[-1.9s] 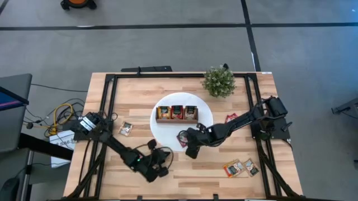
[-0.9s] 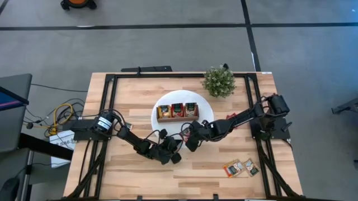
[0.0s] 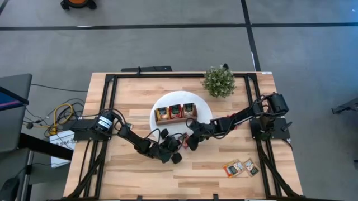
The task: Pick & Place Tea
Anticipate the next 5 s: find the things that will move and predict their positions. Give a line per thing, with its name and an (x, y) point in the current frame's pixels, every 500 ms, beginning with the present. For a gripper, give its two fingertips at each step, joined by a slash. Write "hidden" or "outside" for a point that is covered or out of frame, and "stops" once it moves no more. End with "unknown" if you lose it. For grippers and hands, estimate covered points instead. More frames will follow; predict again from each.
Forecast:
red tea packet: (184, 140) (183, 145) (182, 147) (182, 147) (183, 148) hidden hidden (180, 114) stops
robot's left gripper: (182, 141)/(182, 141) (182, 142)/(182, 142) (176, 144)/(176, 144) (174, 141)/(177, 148) (183, 142)/(184, 149) (182, 147)/(182, 147) (178, 132)/(178, 132) (179, 116)/(179, 116) (178, 115)/(178, 115) (175, 110)/(176, 114) (150, 124)/(151, 127)
robot's right gripper: (186, 142)/(189, 138) (186, 146)/(187, 143) (186, 147)/(186, 147) (187, 147)/(187, 147) (187, 150)/(187, 150) (187, 150)/(187, 150) (192, 158)/(193, 156) (197, 164)/(197, 161) stops

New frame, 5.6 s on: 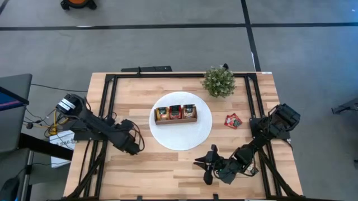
robot's left gripper: (118, 127)/(118, 128) (123, 130)/(123, 130) (125, 134)/(125, 134) (141, 151)/(141, 151) (138, 144)/(139, 145) (158, 164)/(159, 168) (164, 175)/(164, 179) (167, 175)/(168, 181) (170, 173)/(171, 178) (168, 168)/(170, 173) (172, 174)/(173, 180)
robot's right gripper: (194, 163)/(195, 160) (193, 164)/(194, 161) (193, 165)/(193, 163) (193, 165)/(193, 163) (193, 165)/(193, 163) (192, 165)/(192, 163) (176, 182)/(176, 177) (184, 186)/(184, 182) (180, 182)/(180, 182) stops

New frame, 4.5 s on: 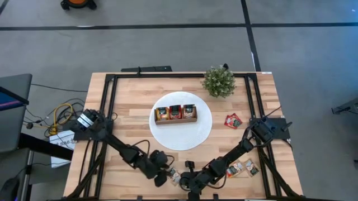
beige and green tea packet: (175, 176) (176, 178) (175, 178) (174, 177) (173, 177) (172, 176) (170, 175) (171, 173) (172, 173) (174, 172) (175, 166)
robot's left gripper: (168, 168)/(170, 173) (172, 174)/(173, 180) (174, 177)/(174, 183) (161, 169)/(162, 176) (167, 176)/(168, 181) (171, 173)/(171, 176) (167, 177)/(167, 177) (166, 179)/(166, 179) (169, 170)/(169, 170) (168, 170)/(168, 170) (165, 158)/(166, 163)
robot's right gripper: (180, 183)/(180, 183) (180, 182)/(180, 182) (180, 182)/(180, 182) (179, 181)/(179, 181) (179, 179)/(179, 179) (179, 178)/(179, 178) (176, 176)/(176, 175) (173, 174)/(174, 165) (174, 174)/(175, 167) (175, 170)/(175, 170) (176, 158)/(176, 158)

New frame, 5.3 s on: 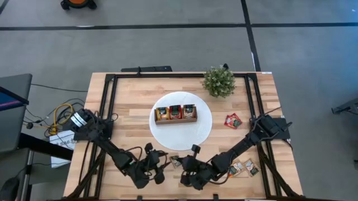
robot's left gripper: (169, 154)/(172, 161) (173, 157)/(174, 160) (173, 159)/(173, 159) (173, 161)/(173, 161) (172, 161)/(172, 161) (173, 161)/(173, 161) (173, 160)/(173, 161) (166, 155)/(167, 161) stops
robot's right gripper: (177, 159)/(178, 159) (177, 159)/(177, 159) (180, 167)/(181, 158) (177, 162)/(177, 155) (177, 164)/(176, 156) (175, 164)/(174, 159) (175, 161)/(175, 161) (187, 131)/(187, 131) (185, 116)/(185, 116) stops

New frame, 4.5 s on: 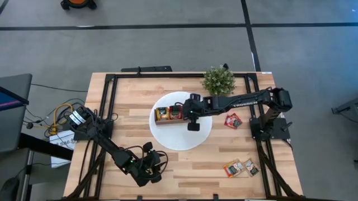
red tea packet: (234, 121) (234, 121) (234, 121) (234, 121) (234, 121) (234, 121) hidden hidden (214, 142) (209, 145) (194, 166)
robot's left gripper: (165, 156)/(167, 162) (165, 156)/(167, 162) (165, 156)/(167, 162) (165, 156)/(167, 162) (165, 156)/(167, 162) (165, 156)/(167, 162) (166, 157)/(168, 162) (166, 157)/(168, 162) (167, 158)/(168, 162) (170, 160)/(171, 164) (172, 161)/(172, 161)
robot's right gripper: (186, 113)/(186, 113) (185, 114)/(185, 114) (186, 114)/(186, 112) (190, 116)/(190, 113) (190, 116)/(190, 111) (206, 129)/(206, 123) (231, 130)/(234, 127) (230, 121)/(230, 121) (204, 160)/(204, 160) (220, 141)/(220, 141) (190, 168)/(190, 168)

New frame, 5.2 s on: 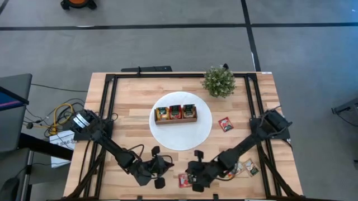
red tea packet: (186, 180) (186, 180) (187, 179) (187, 179) (183, 160) hidden hidden hidden hidden hidden hidden
robot's left gripper: (174, 165)/(174, 165) (178, 183)/(178, 183) (182, 181)/(182, 181) (182, 181)/(182, 181) (161, 158)/(162, 160) (155, 167)/(155, 169) stops
robot's right gripper: (186, 172)/(186, 172) (196, 184)/(198, 180) (188, 185)/(192, 181) (192, 180)/(192, 179) (192, 162)/(192, 162) (179, 128)/(179, 128) (181, 114)/(181, 114) (182, 115)/(182, 115) (181, 115)/(181, 115) (176, 117)/(176, 112) (171, 115)/(171, 115)

